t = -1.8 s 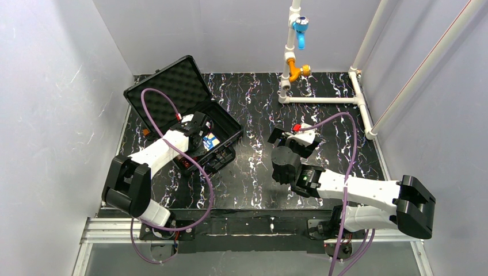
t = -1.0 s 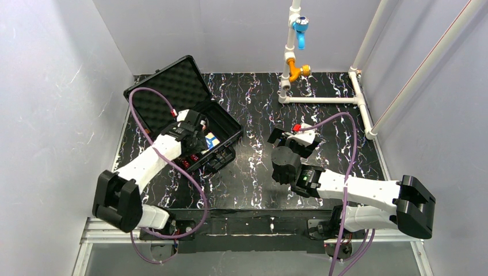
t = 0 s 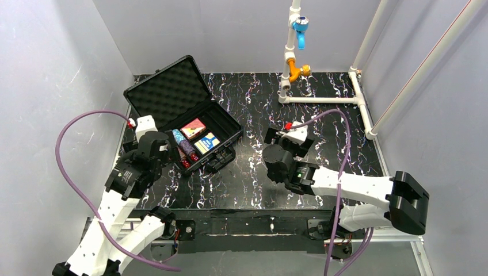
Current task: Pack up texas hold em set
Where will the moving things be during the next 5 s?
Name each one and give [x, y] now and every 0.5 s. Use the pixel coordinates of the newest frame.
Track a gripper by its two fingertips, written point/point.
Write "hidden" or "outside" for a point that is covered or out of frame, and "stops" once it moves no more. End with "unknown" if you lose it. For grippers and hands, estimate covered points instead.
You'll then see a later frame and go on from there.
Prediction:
robot's left gripper: [147, 156]/[172, 150] [150, 156]/[176, 153] [151, 141]/[175, 138] [130, 118]/[151, 107] [123, 99]/[138, 88] [123, 97]/[137, 85] [131, 99]/[142, 89] [131, 99]/[143, 90] [133, 101]/[146, 94] [135, 104]/[149, 98] [140, 110]/[153, 104]
robot's right gripper: [278, 125]/[302, 134] [260, 122]/[286, 126] [244, 132]/[269, 127] [241, 134]/[265, 128] [239, 139]/[261, 132] [237, 140]/[260, 134] stops

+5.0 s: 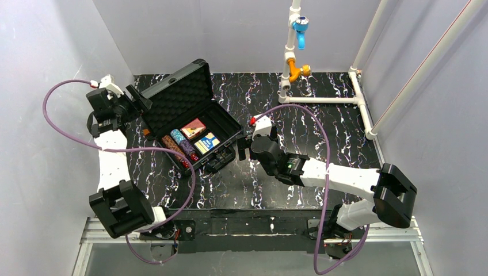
black poker set case: [190, 118] [193, 121] [198, 128] [199, 132] stops
robot's left gripper: [138, 108]/[151, 102] [145, 118]/[159, 112] [154, 136]/[168, 130] [150, 144]/[166, 137] [150, 143]/[166, 136] [167, 135]/[179, 131] [190, 135]/[198, 134] [199, 137]/[199, 137] [200, 147]/[200, 147] stops
robot's right gripper: [239, 144]/[261, 137] [239, 144]/[261, 137] [239, 144]/[261, 137] [239, 144]/[261, 137] [238, 144]/[260, 138] [238, 148]/[260, 142] [236, 160]/[257, 153] [230, 160]/[250, 153] [229, 162]/[247, 158] [229, 161]/[244, 158] [231, 163]/[237, 163]

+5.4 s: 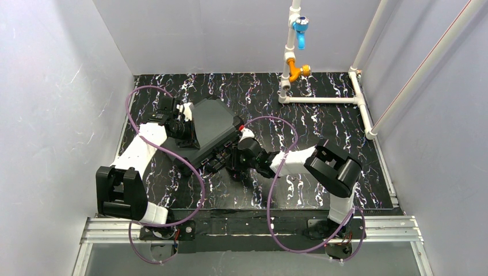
robot's right gripper: [226, 164]/[230, 163] [225, 163]/[227, 163] [222, 160]/[225, 160] [216, 154]/[219, 153] [216, 154]/[219, 154] [215, 153]/[220, 153] [212, 148]/[219, 148] [213, 148]/[220, 147] [218, 143]/[225, 142] [224, 150]/[224, 150] [222, 155]/[222, 155]

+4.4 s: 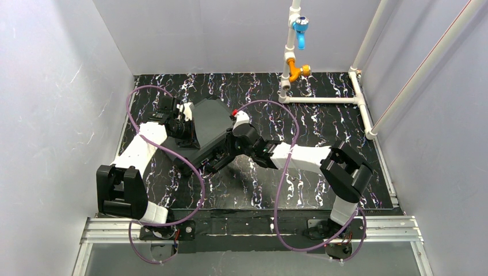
robot's left gripper: [200, 147]/[200, 147] [200, 147]/[200, 147] [200, 147]/[200, 147] [200, 147]/[200, 147] [200, 147]/[200, 147] [200, 147]/[200, 147] [200, 147]/[200, 147] [199, 147]/[199, 147] [191, 147]/[194, 147] [182, 134]/[197, 135] [160, 131]/[185, 135]
robot's right gripper: [223, 146]/[226, 145] [224, 154]/[224, 154] [221, 155]/[221, 155] [219, 154]/[219, 154] [220, 154]/[220, 154] [221, 154]/[221, 154] [221, 154]/[221, 154] [227, 151]/[227, 151] [229, 135]/[235, 134] [233, 127]/[247, 123] [244, 124]/[266, 118]

